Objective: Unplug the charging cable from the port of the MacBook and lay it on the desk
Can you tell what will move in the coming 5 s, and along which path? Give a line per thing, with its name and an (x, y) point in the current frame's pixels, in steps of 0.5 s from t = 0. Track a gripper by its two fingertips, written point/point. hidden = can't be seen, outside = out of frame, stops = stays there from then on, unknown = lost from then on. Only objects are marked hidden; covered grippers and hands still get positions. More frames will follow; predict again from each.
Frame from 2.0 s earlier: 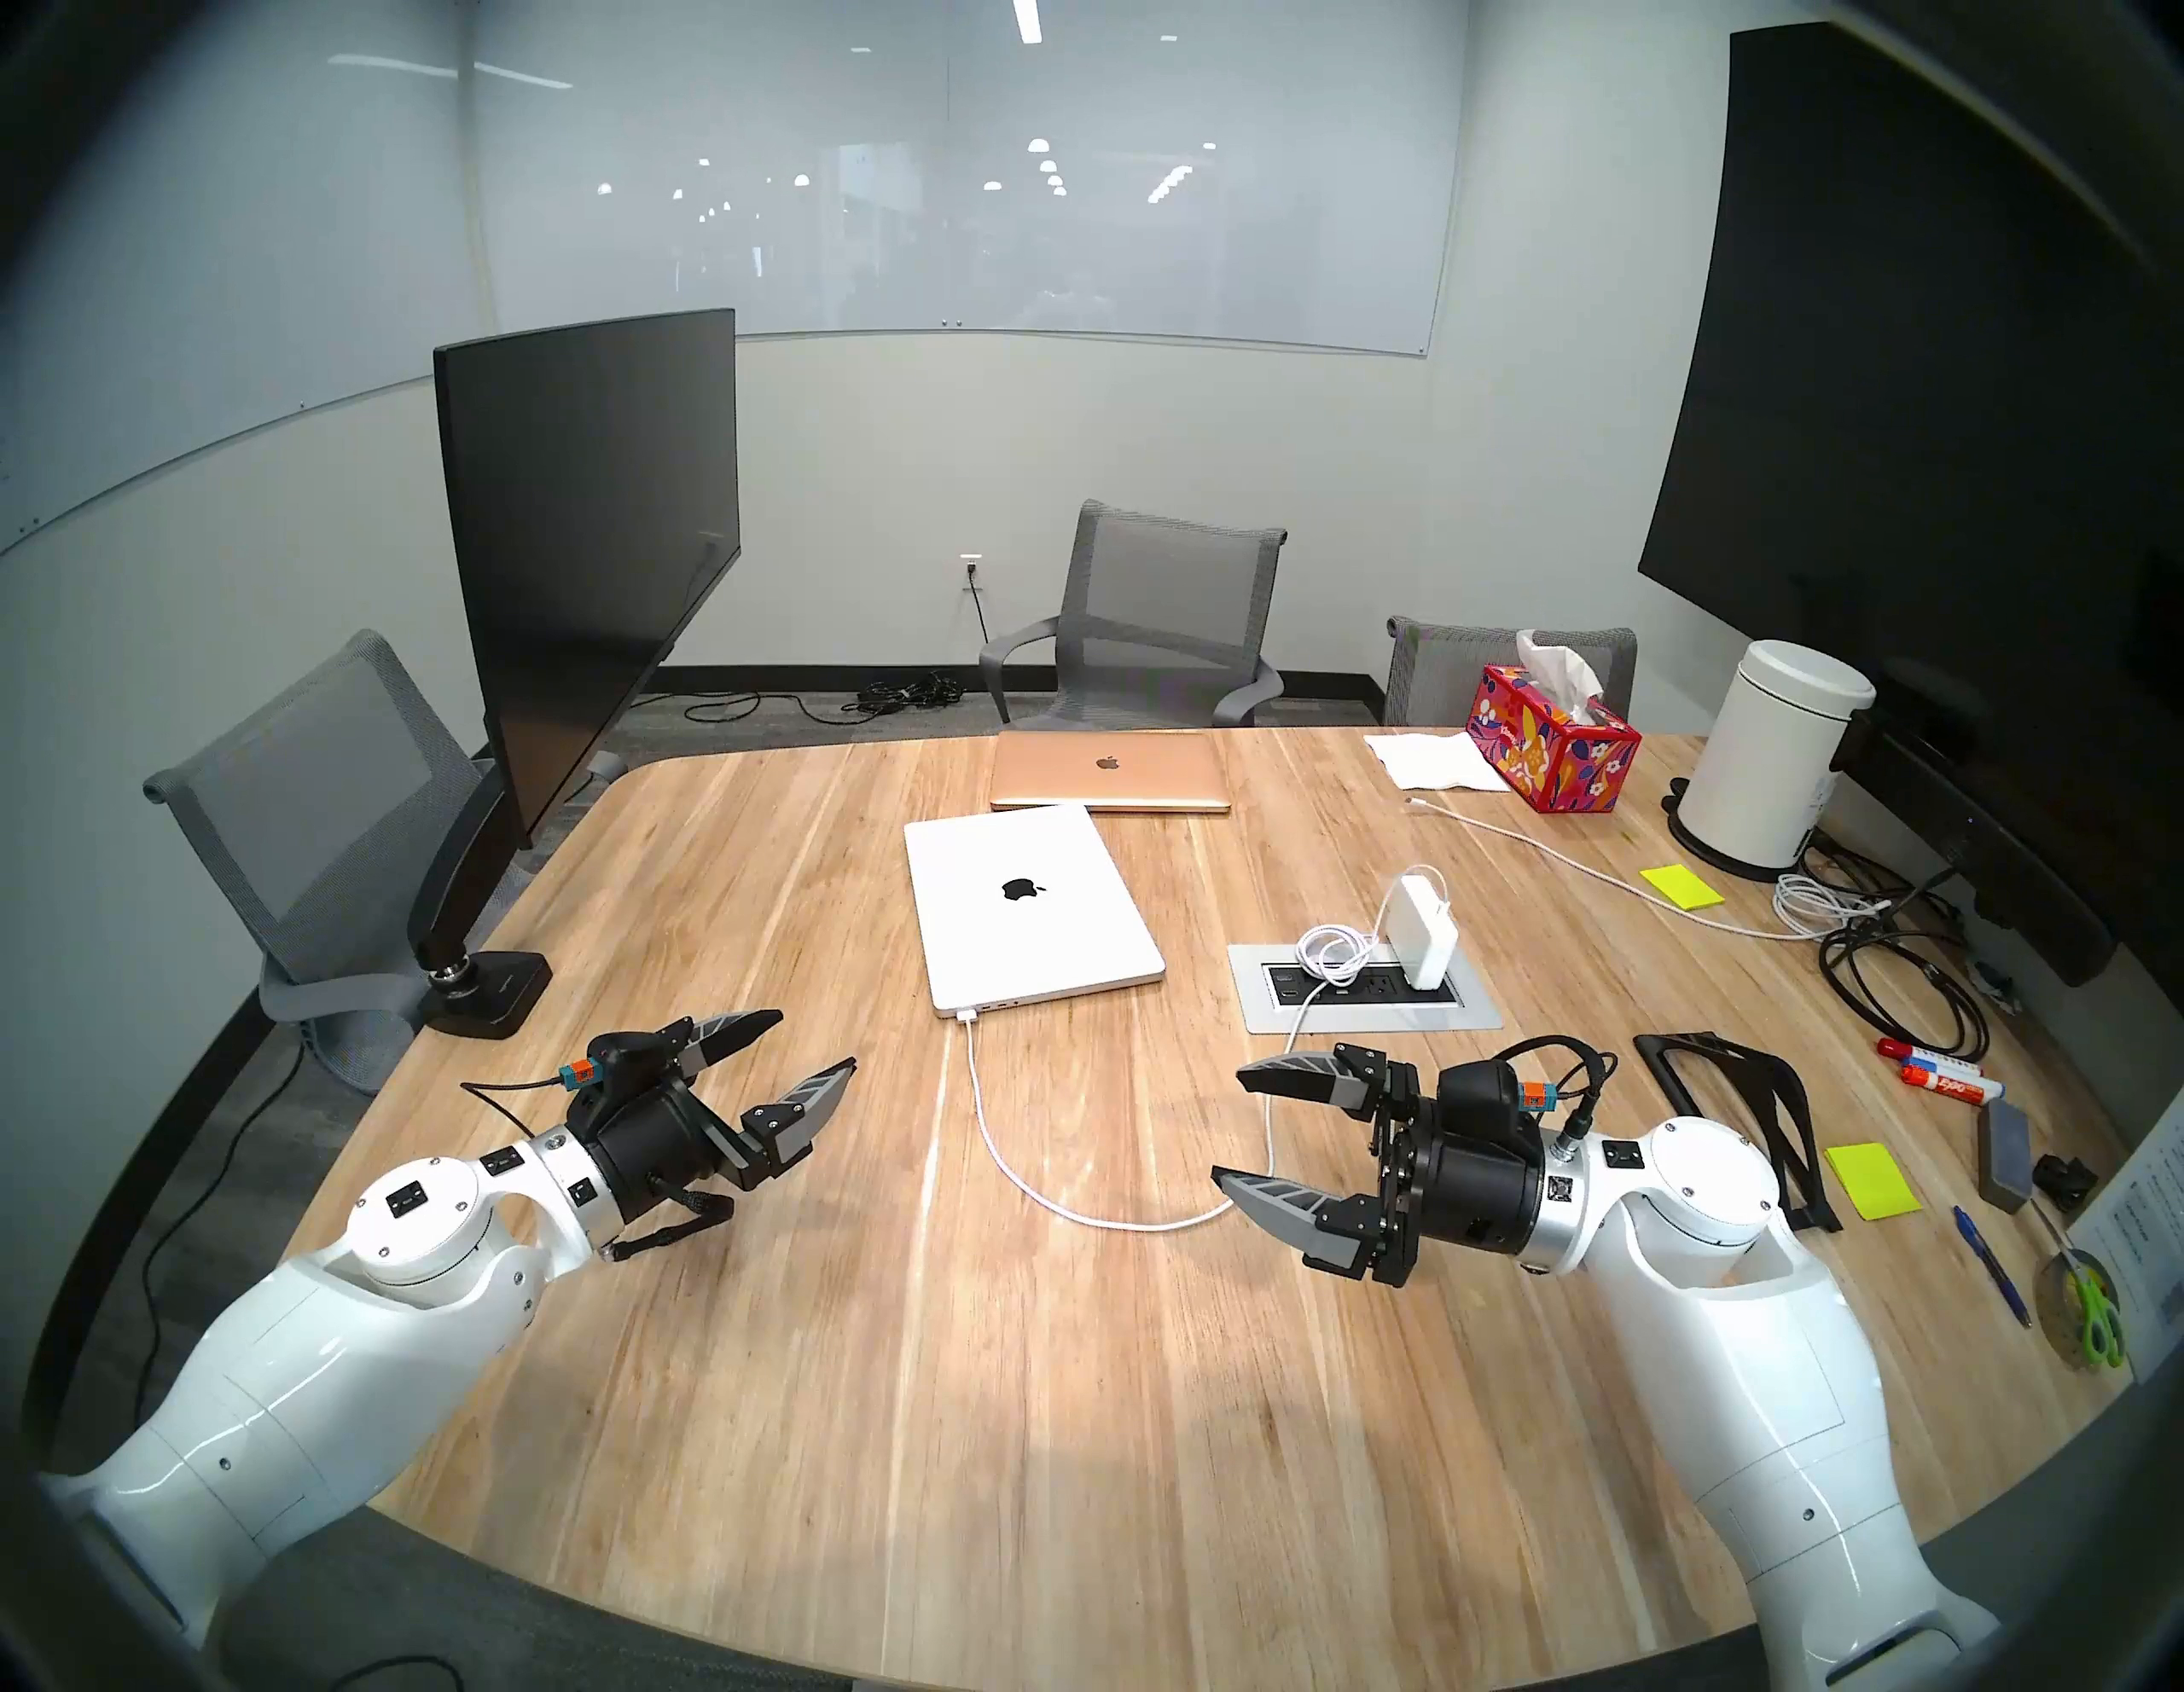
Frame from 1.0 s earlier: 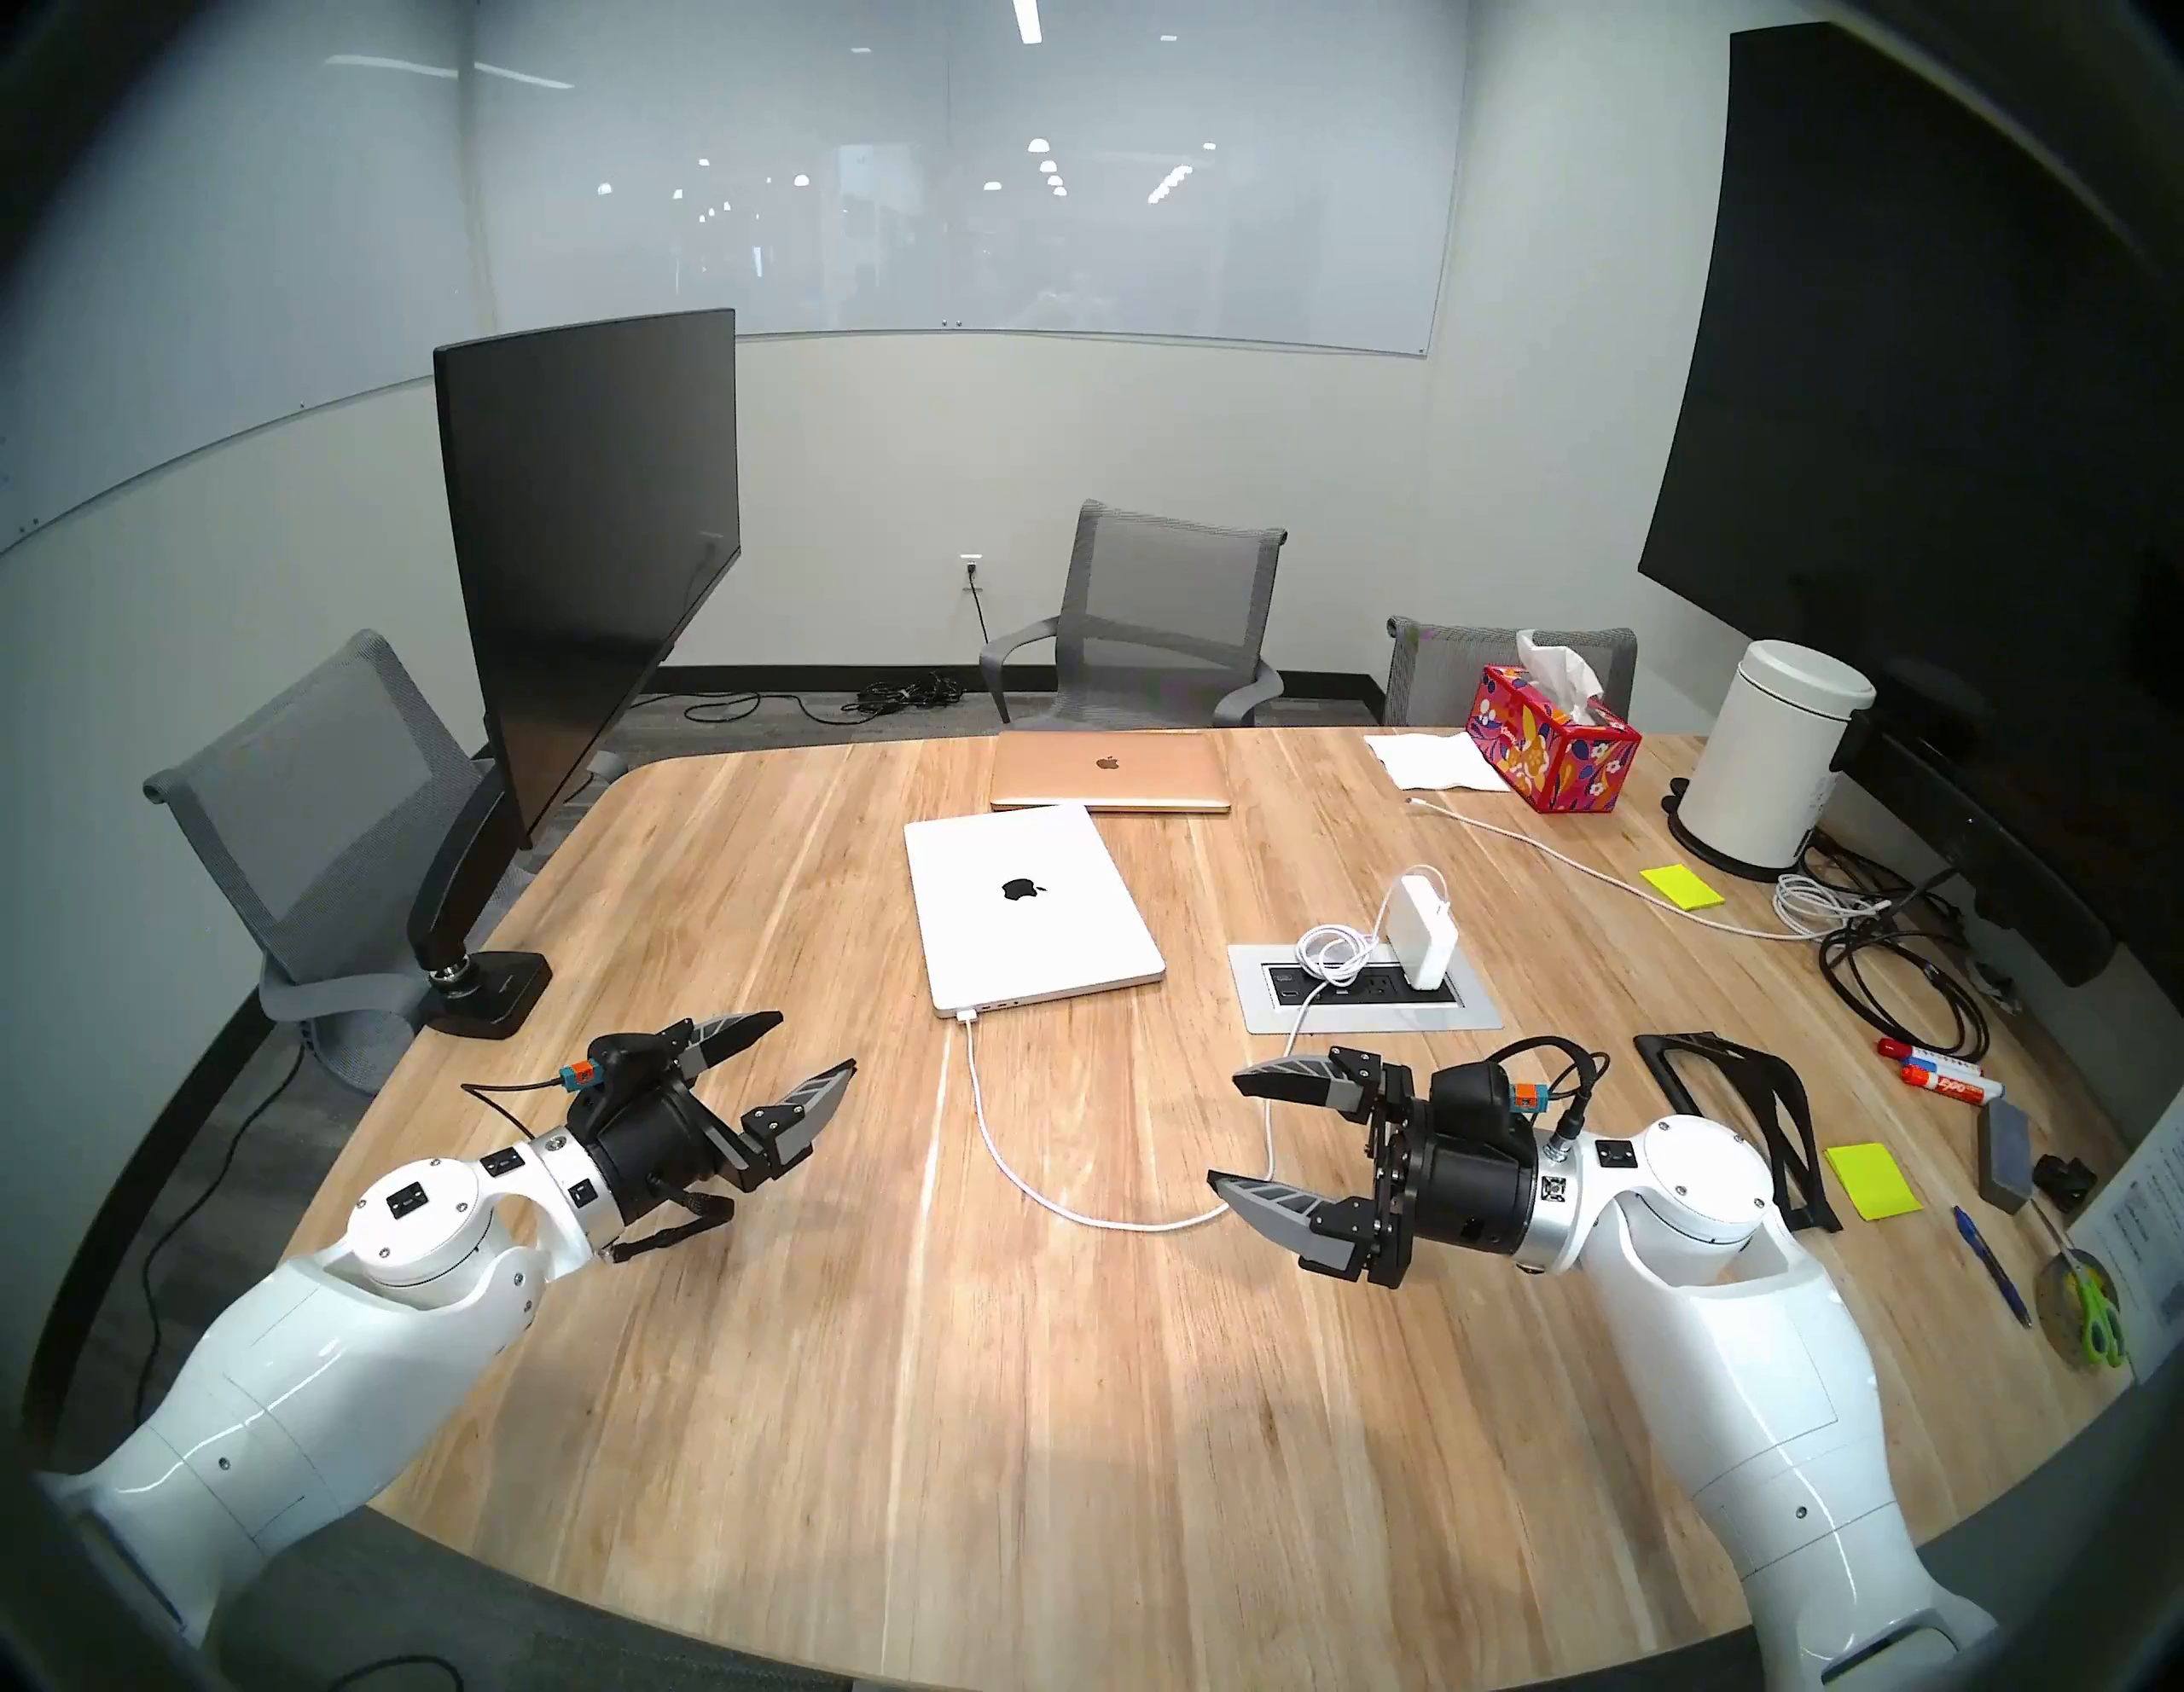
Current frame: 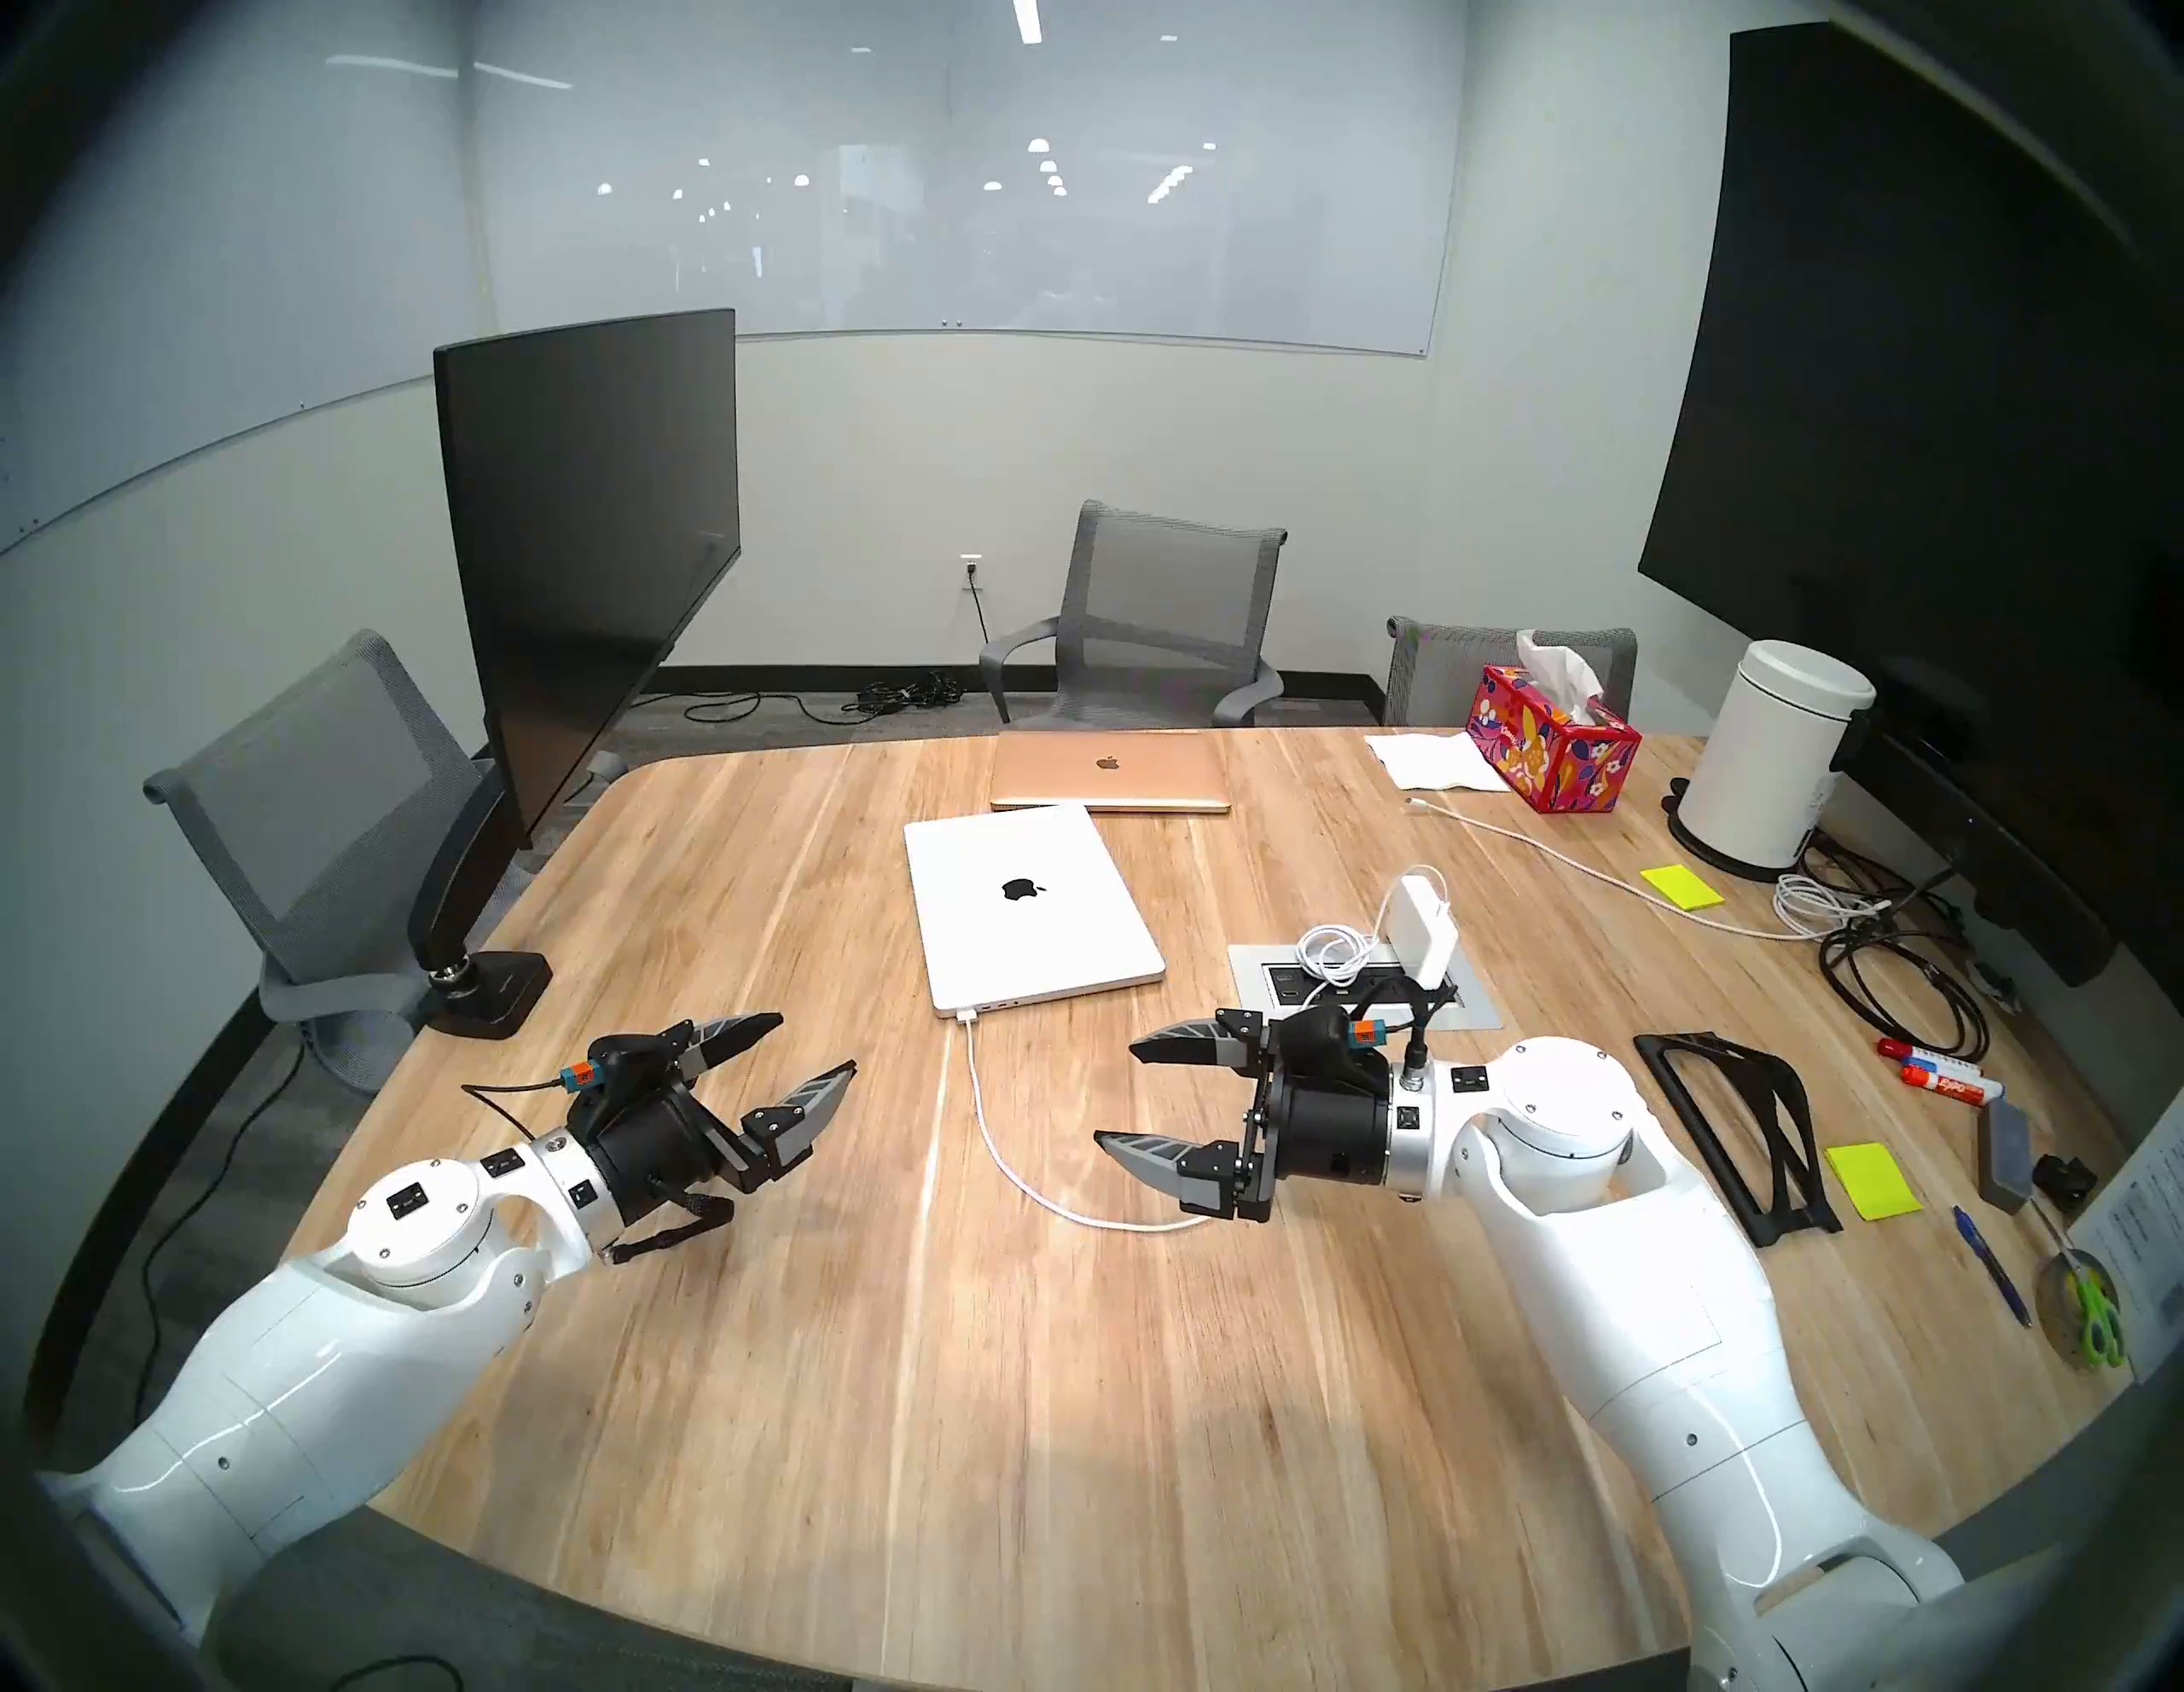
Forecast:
robot's right gripper: (1128, 1051)/(1099, 1137) (1068, 1042)/(1033, 1126) (1032, 1038)/(988, 1117) (994, 1029)/(938, 1097) (971, 1029)/(909, 1091) (981, 1008)/(915, 1065) (985, 981)/(916, 1032) (978, 981)/(909, 1032) (987, 992)/(920, 1048) (1002, 997)/(932, 1048) (1010, 1001)/(936, 1041)

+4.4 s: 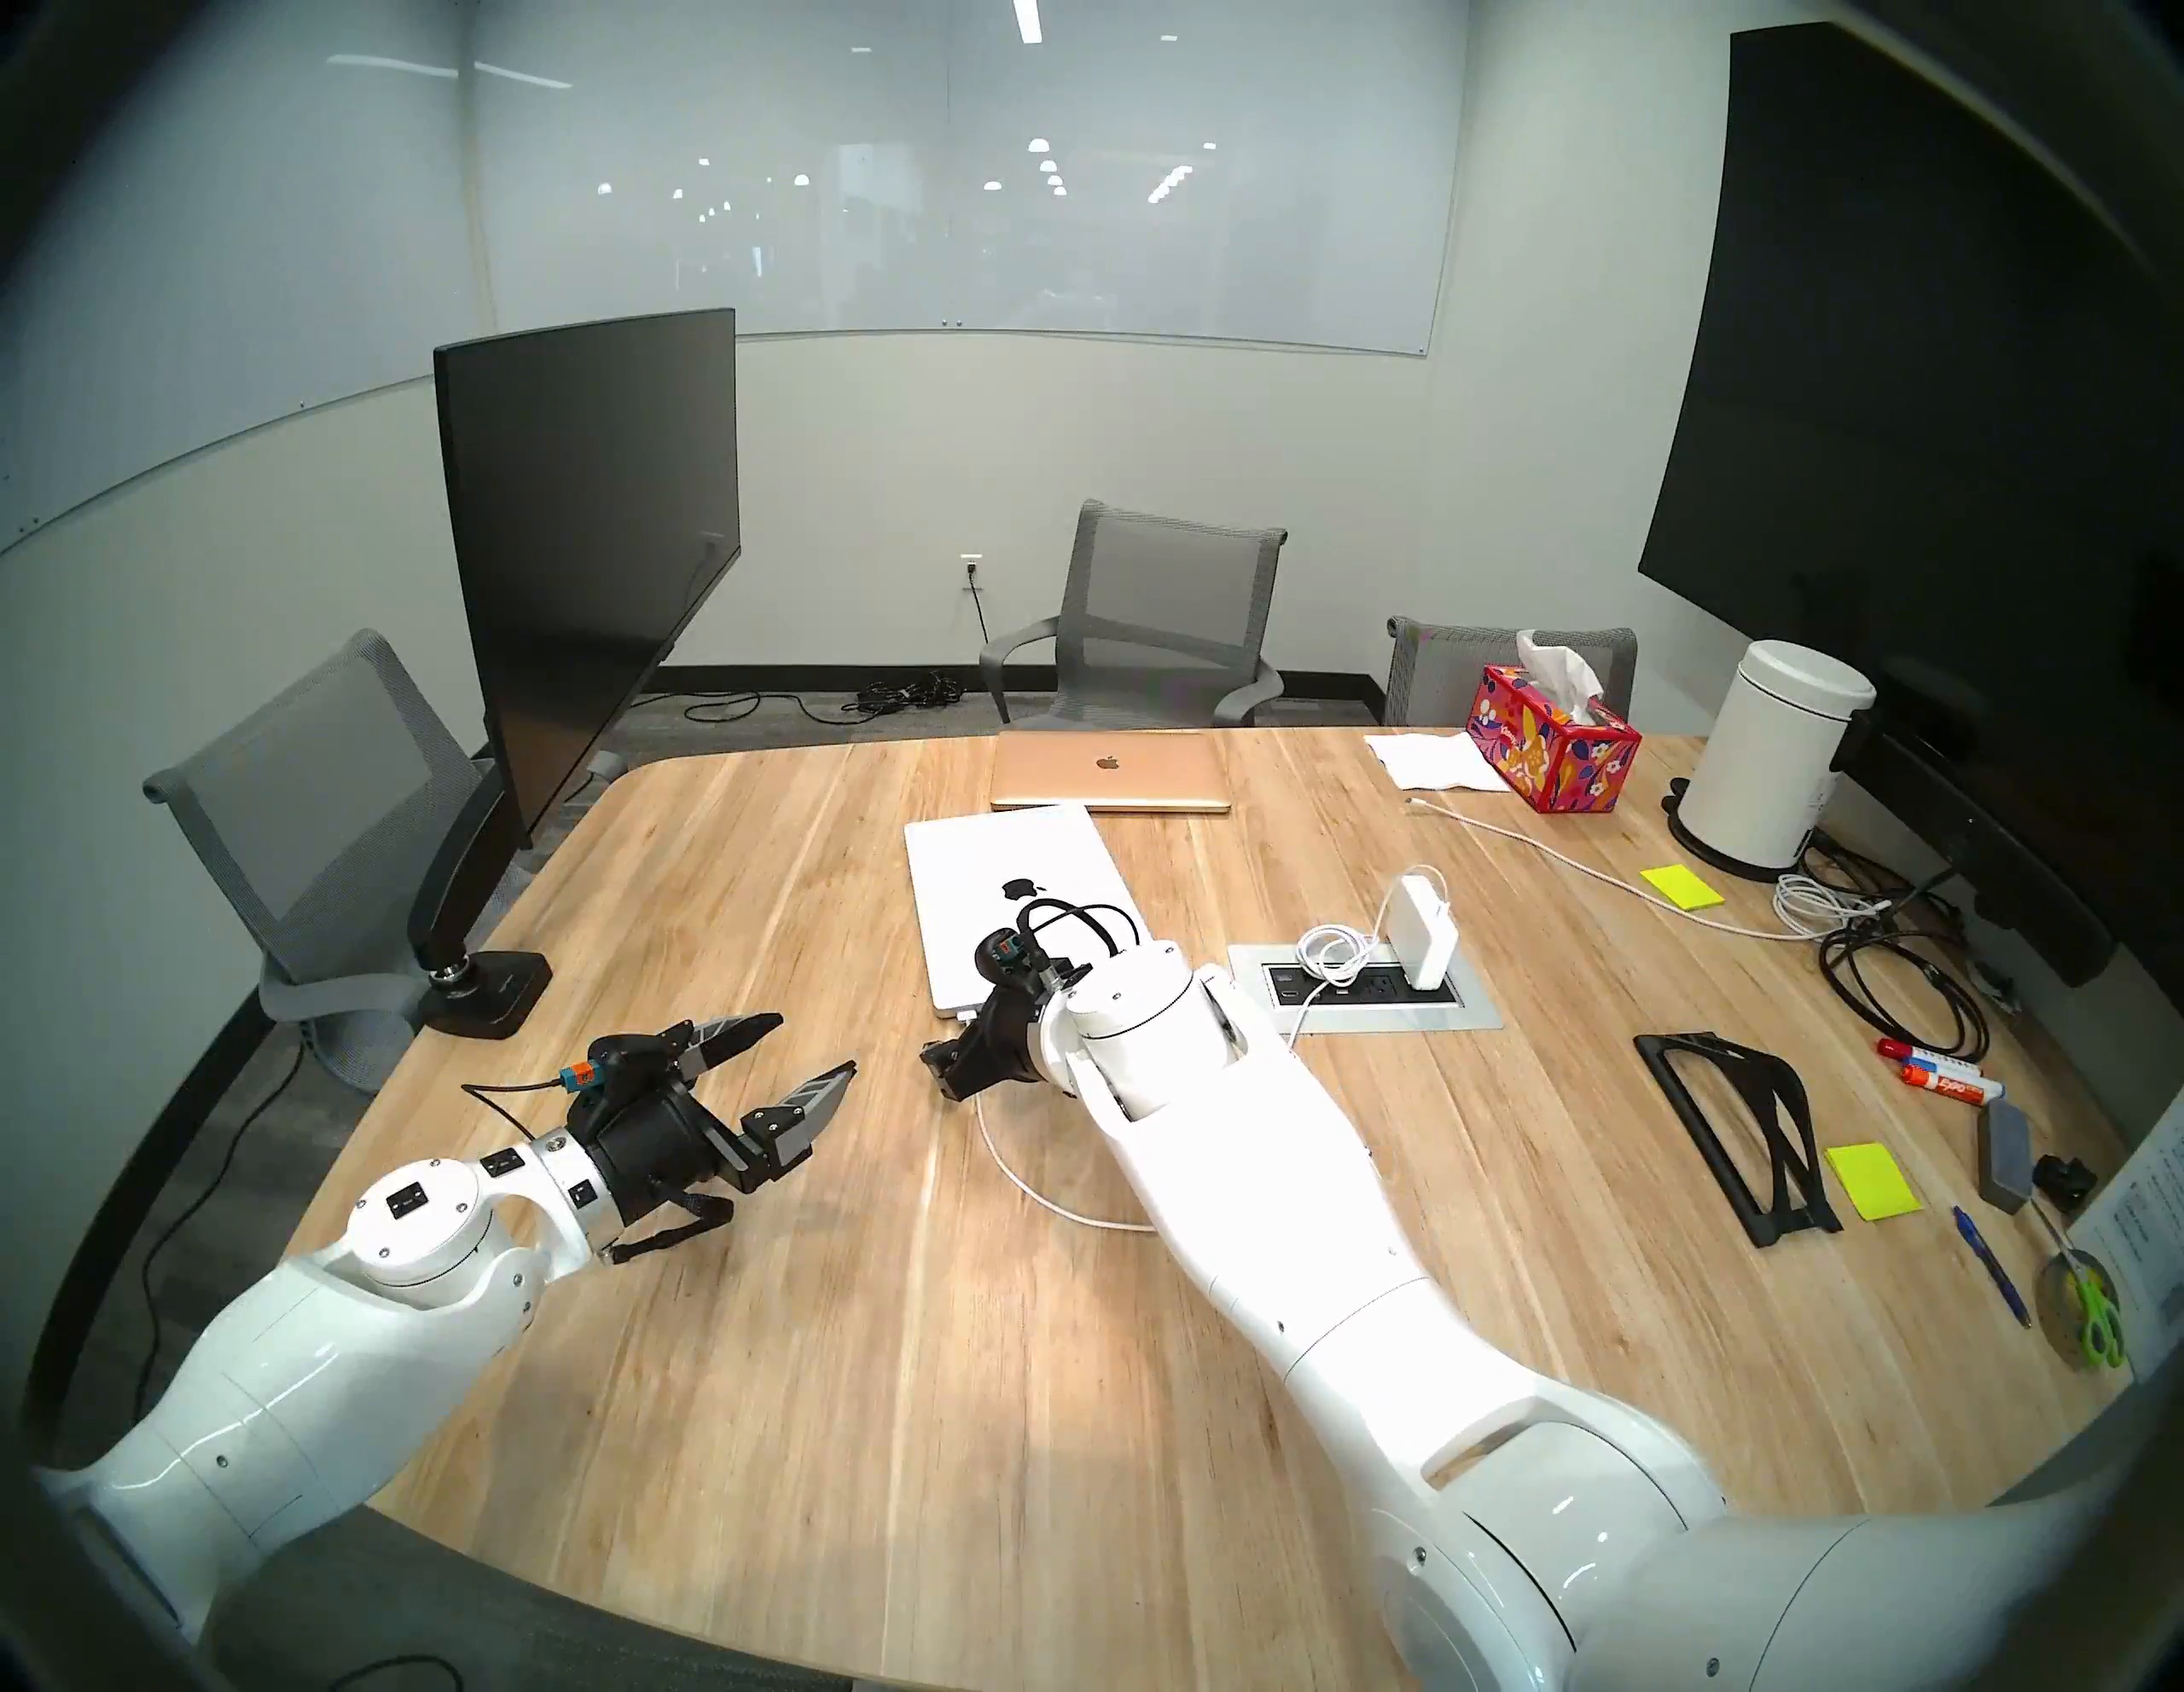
white charging cable: (1153, 1225) (1153, 1225) (1153, 1225) (1153, 1225) (1153, 1223) (1156, 1221) (1162, 1223) (1166, 1227) (1186, 1237) (1226, 1250) (1261, 1259)
robot's right gripper: (1000, 996)/(931, 1049) (1009, 999)/(935, 1041) (1009, 1006)/(933, 1044) (1002, 1018)/(926, 1059) (1006, 1028)/(931, 1071) (983, 1039)/(944, 1061) (965, 1047)/(962, 1049) (955, 1040)/(953, 1041) (985, 1045)/(982, 1046) (1048, 1043)/(1046, 1044) (1099, 1044)/(1096, 1045)

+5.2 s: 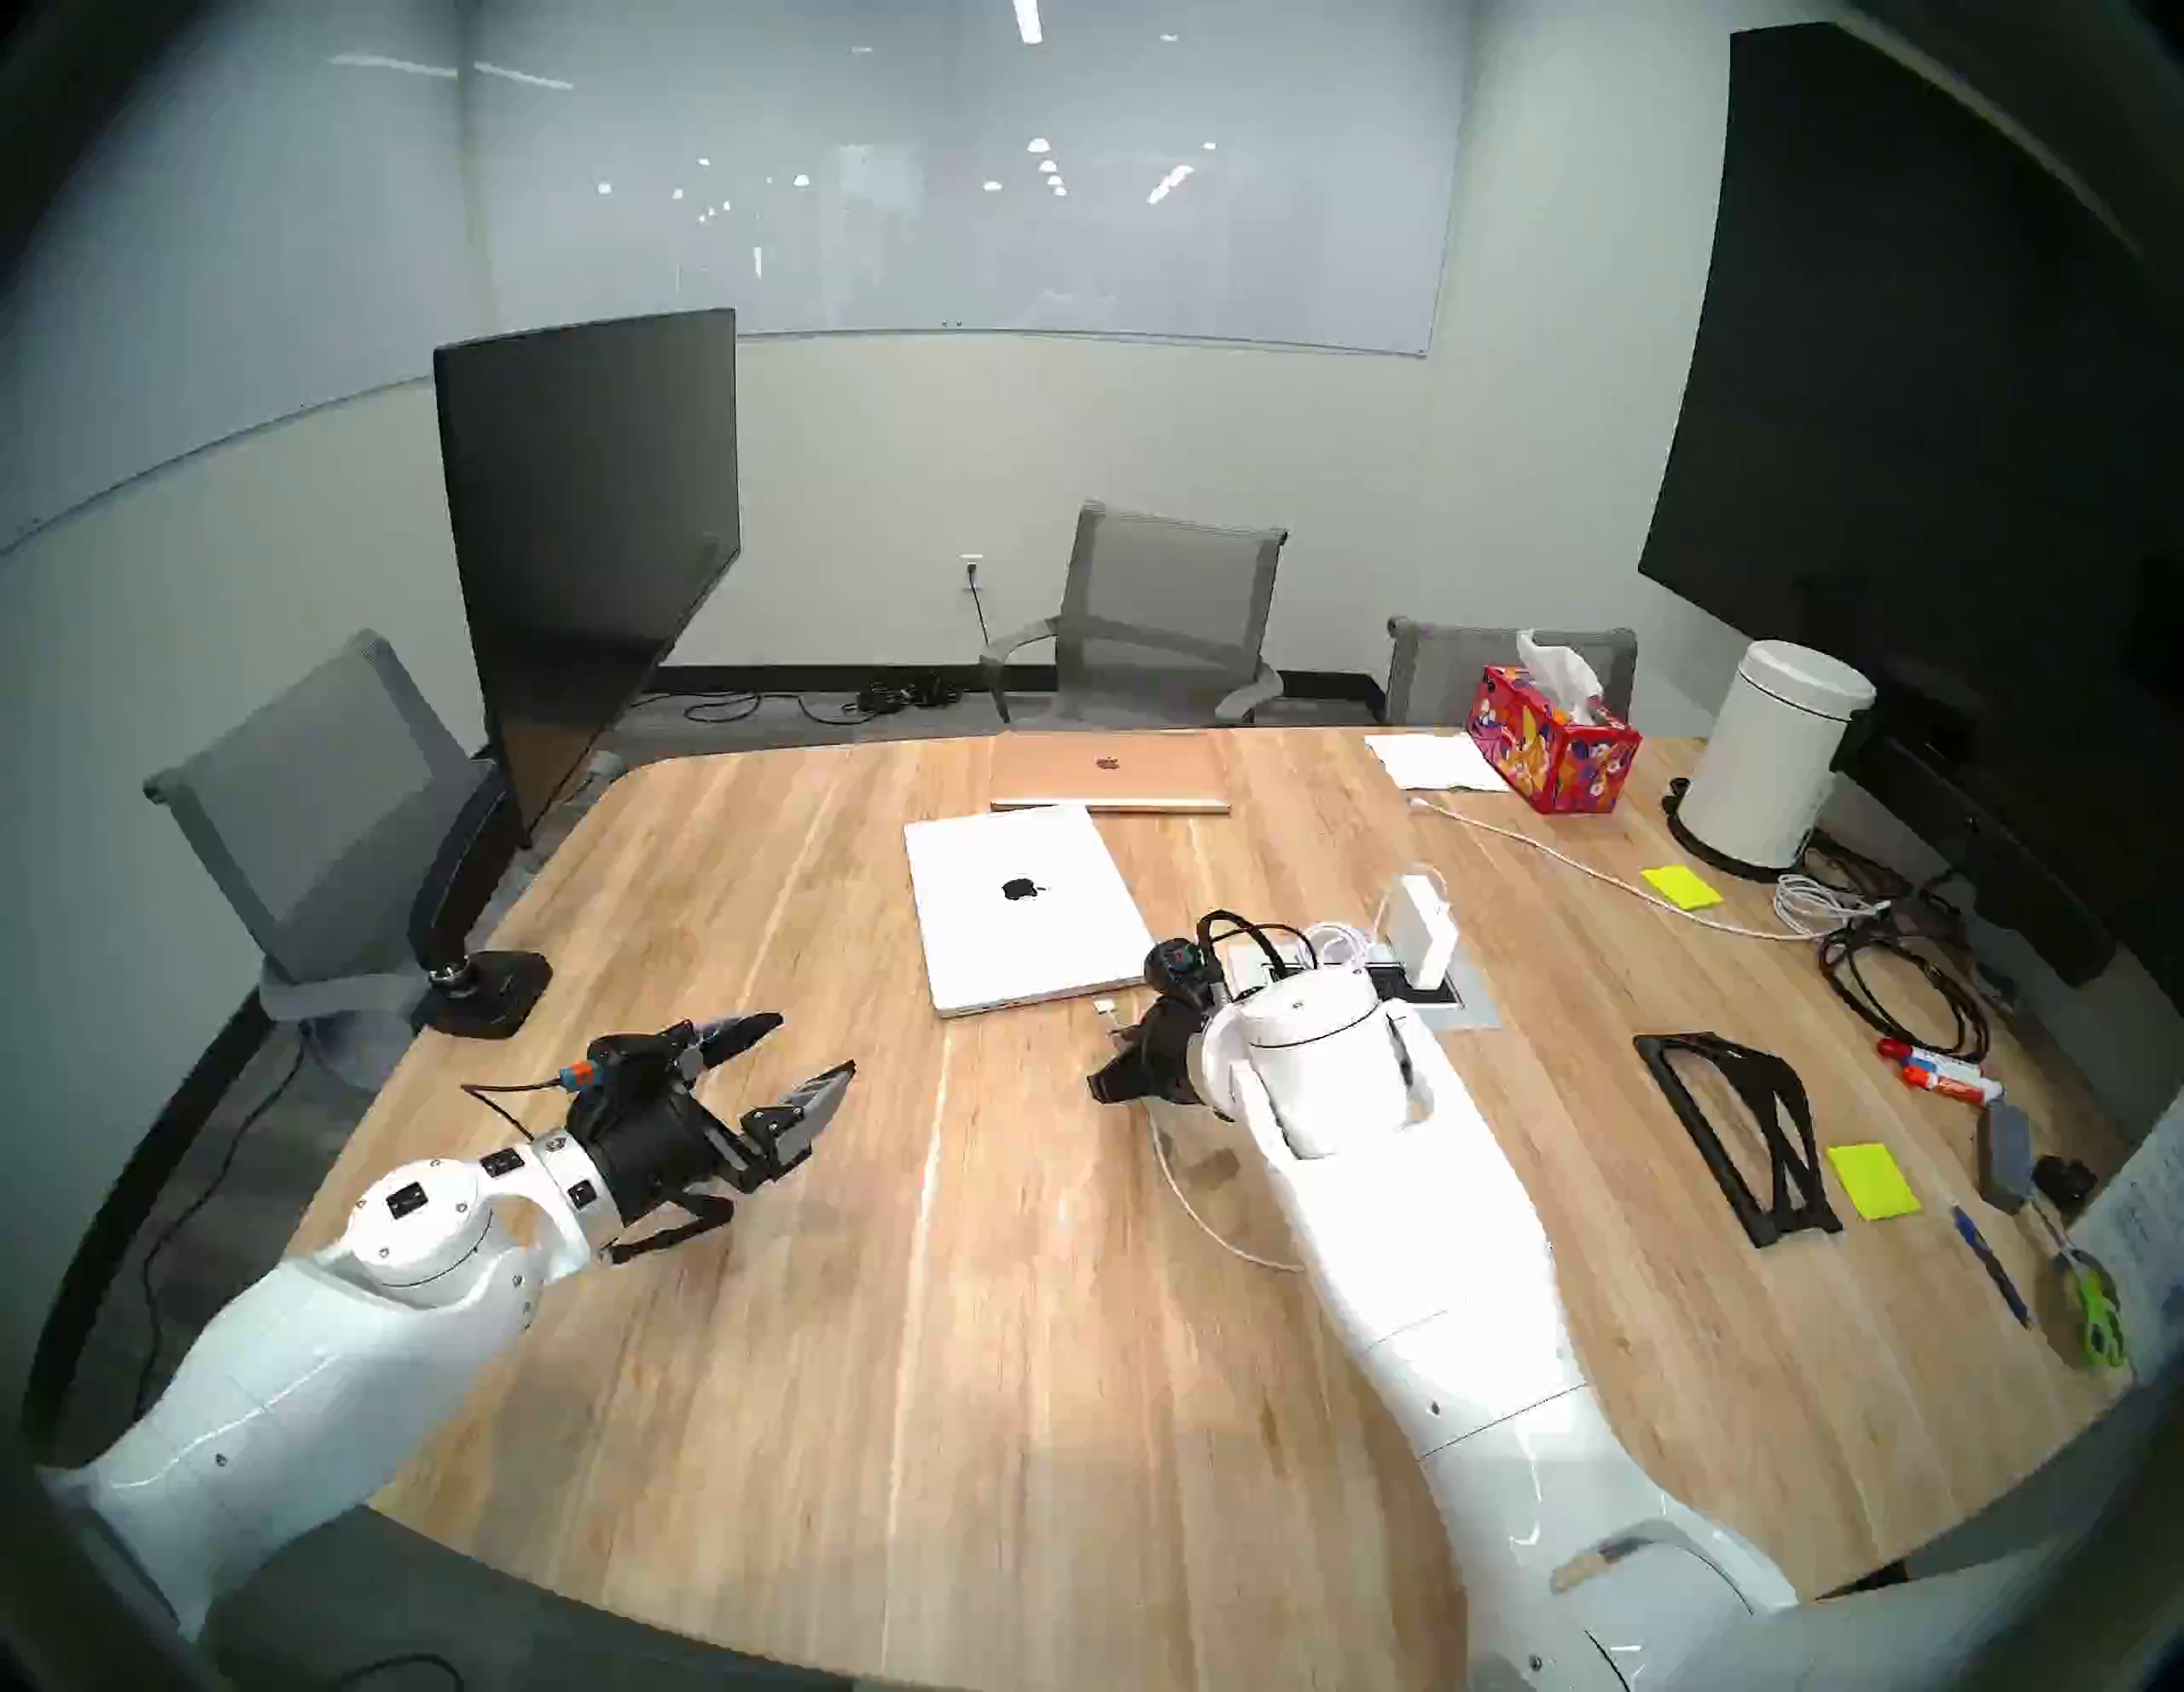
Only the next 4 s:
robot's right gripper: (1119, 1039)/(1116, 1040) (1167, 1034)/(1164, 1035) (1168, 1044)/(1165, 1045) (1172, 1048)/(1155, 1056) (1194, 1033)/(1134, 1060) (1229, 1013)/(1181, 1033) (1272, 974)/(1220, 994) (1293, 961)/(1227, 987) (1295, 927)/(1219, 961)

